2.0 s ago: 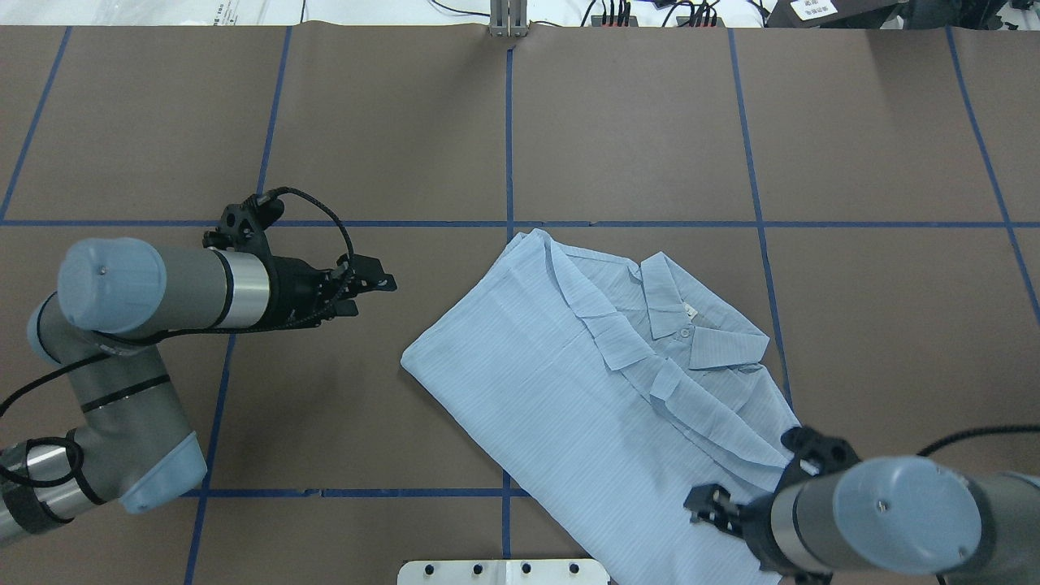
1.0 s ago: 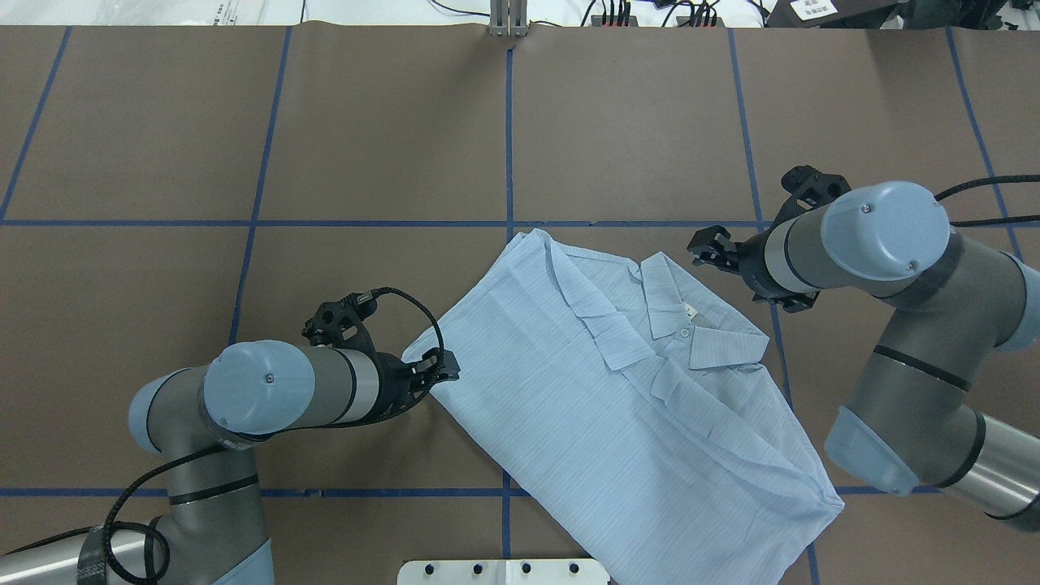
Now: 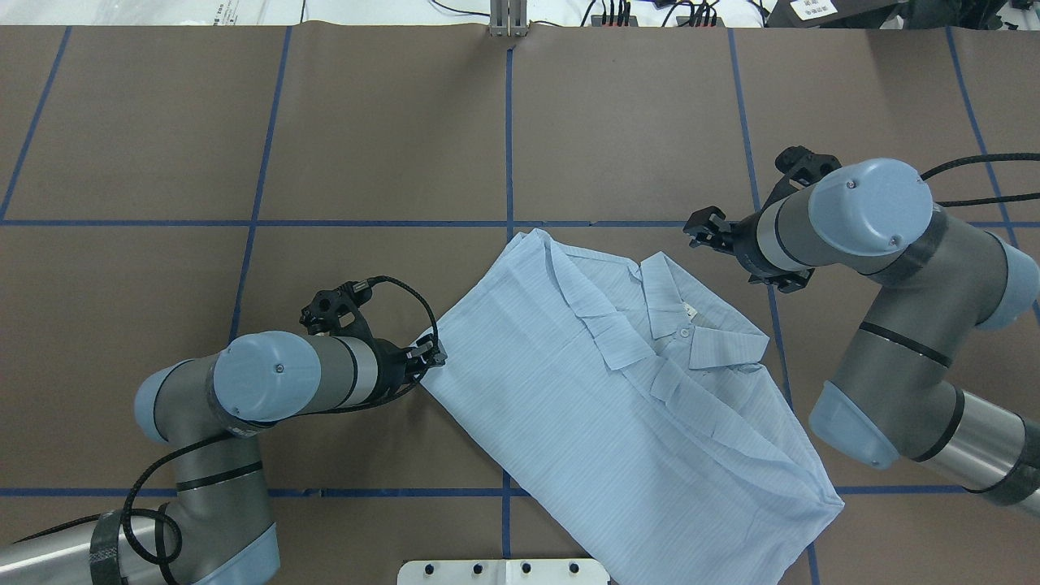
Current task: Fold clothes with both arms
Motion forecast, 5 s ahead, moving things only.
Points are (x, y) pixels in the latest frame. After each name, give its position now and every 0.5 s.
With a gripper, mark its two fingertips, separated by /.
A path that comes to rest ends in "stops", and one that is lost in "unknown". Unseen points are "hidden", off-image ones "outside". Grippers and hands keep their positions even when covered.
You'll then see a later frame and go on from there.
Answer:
light blue shirt: (635, 414) (619, 404) (581, 380) (534, 331) (511, 303) stops
robot's left gripper: (412, 374)/(443, 358) (426, 359)/(427, 359) (403, 284)/(404, 284) (406, 160)/(406, 160) (397, 124)/(406, 120) (369, 141)/(403, 126) (339, 151)/(374, 141) stops
robot's right gripper: (696, 243)/(750, 276) (687, 232)/(741, 265) (684, 227)/(738, 261) (690, 229)/(744, 263) (671, 235)/(724, 268) (611, 288)/(669, 312) (566, 360)/(630, 353) (562, 396)/(619, 365) (554, 433)/(605, 395) (556, 439)/(607, 400) (569, 429)/(619, 392)

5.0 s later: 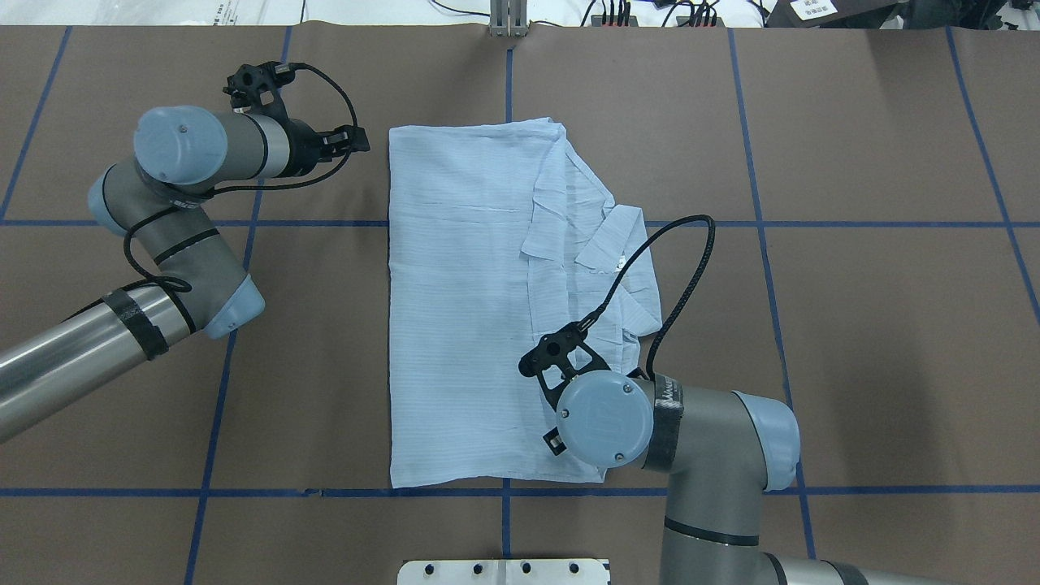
robot's left gripper: (332, 154)/(368, 144) (335, 152)/(370, 142) (338, 150)/(373, 139) (344, 148)/(379, 137) (346, 149)/(383, 138) (341, 161)/(387, 147) (337, 164)/(383, 150) (339, 164)/(386, 150) (336, 167)/(382, 154) (330, 171)/(375, 158) (325, 263)/(368, 243)
robot's right gripper: (570, 428)/(620, 391) (632, 419)/(682, 382) (672, 421)/(726, 385) (615, 398)/(681, 392) (573, 406)/(630, 441) (566, 422)/(609, 472) (567, 433)/(605, 487) (572, 426)/(608, 478) (567, 429)/(596, 471) (577, 443)/(579, 445) (579, 444)/(580, 445)

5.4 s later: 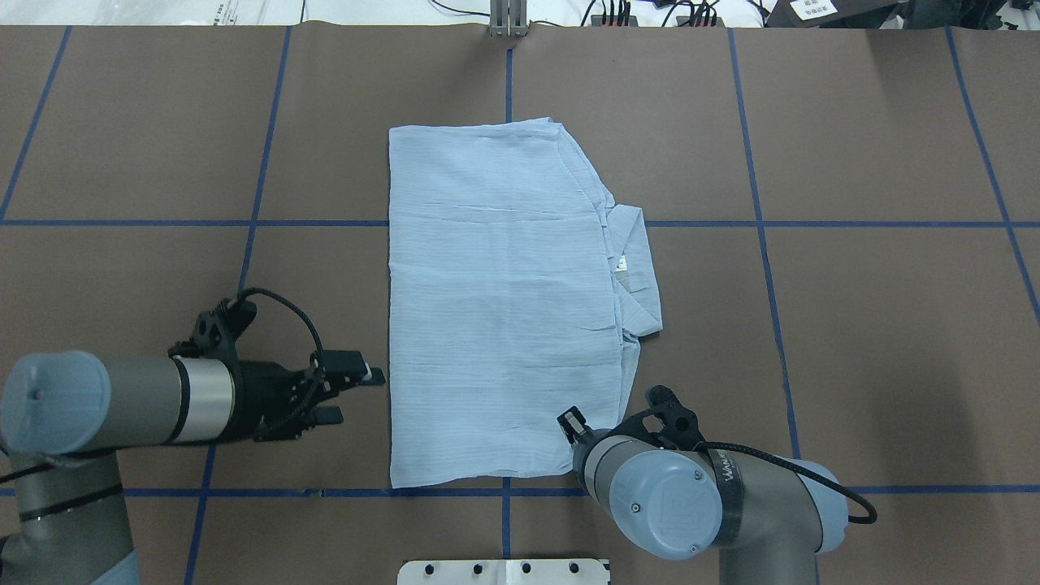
light blue shirt: (510, 302) (510, 302) (510, 302) (510, 302) (510, 302) (510, 302) (510, 291) (511, 258) (510, 228) (509, 213) (507, 208)
robot's left gripper: (343, 405)/(383, 372) (376, 478)/(417, 444) (385, 486)/(424, 455) (392, 477)/(424, 451) (396, 472)/(420, 453) (410, 465)/(410, 465) (430, 445)/(430, 444) (432, 273)/(432, 273) (408, 180)/(409, 179) (425, 143)/(426, 142) (418, 128)/(418, 128)
robot's right gripper: (579, 445)/(580, 446) (577, 445)/(578, 446) (577, 446)/(577, 446) (577, 446)/(577, 447) (577, 446)/(578, 447) (577, 446)/(577, 447) (577, 426)/(578, 427) (590, 332)/(591, 333) (584, 208)/(585, 208) (576, 144)/(576, 145) (564, 135)/(564, 135)

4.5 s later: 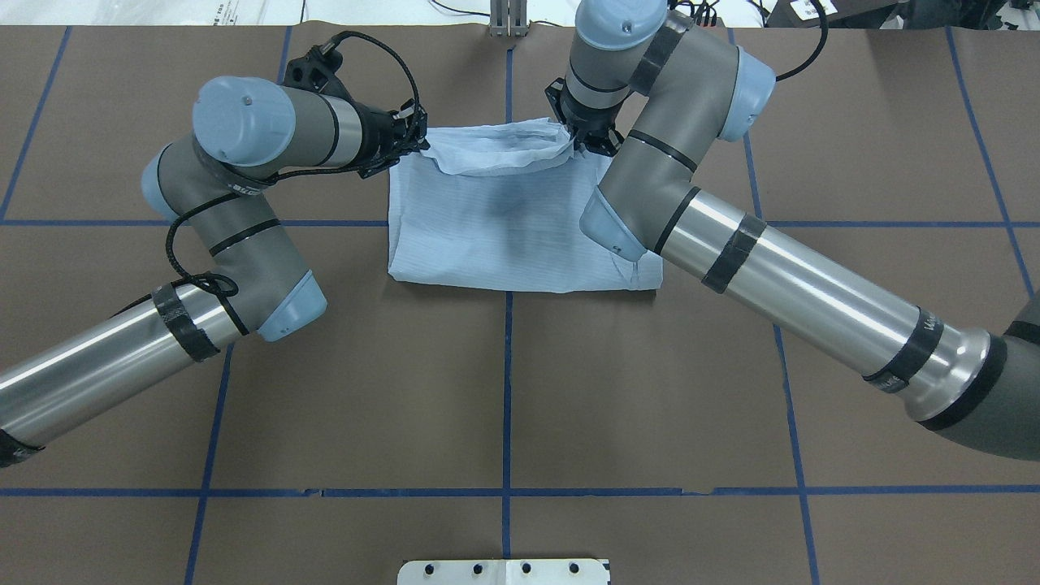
robot's left gripper: (424, 145)/(425, 144) (420, 130)/(420, 129) (398, 115)/(399, 114) (391, 118)/(394, 115) (370, 124)/(402, 100) (332, 114)/(375, 96) (222, 103)/(272, 107) (42, 80)/(91, 103) outside outside outside
robot's right gripper: (577, 146)/(578, 146) (564, 135)/(565, 136) (557, 132)/(558, 133) (553, 130)/(555, 131) (536, 98)/(563, 125) (579, 43)/(624, 79) (735, 38)/(792, 55) (935, 47)/(996, 53) outside outside outside

